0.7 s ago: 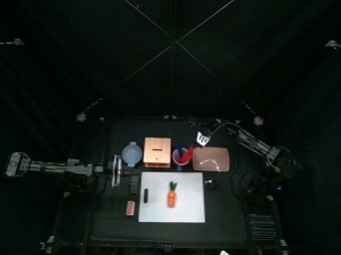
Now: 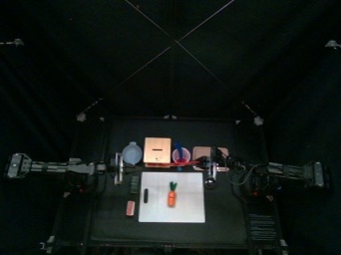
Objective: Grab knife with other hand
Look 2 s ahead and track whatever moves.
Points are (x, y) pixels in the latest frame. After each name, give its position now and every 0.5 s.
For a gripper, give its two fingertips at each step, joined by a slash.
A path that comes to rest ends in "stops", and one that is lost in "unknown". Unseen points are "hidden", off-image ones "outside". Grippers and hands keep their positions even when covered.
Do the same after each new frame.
red plastic knife: (178, 165) (171, 174) (169, 175) (172, 183) (173, 190)
robot's left gripper: (140, 169)/(140, 170) (153, 169)/(152, 182) (158, 173)/(157, 180) (158, 181)/(158, 187) (162, 193)/(161, 197)
robot's right gripper: (193, 164)/(193, 164) (182, 176)/(182, 176) (182, 175)/(182, 175) (185, 185)/(185, 184) (187, 195)/(187, 194)

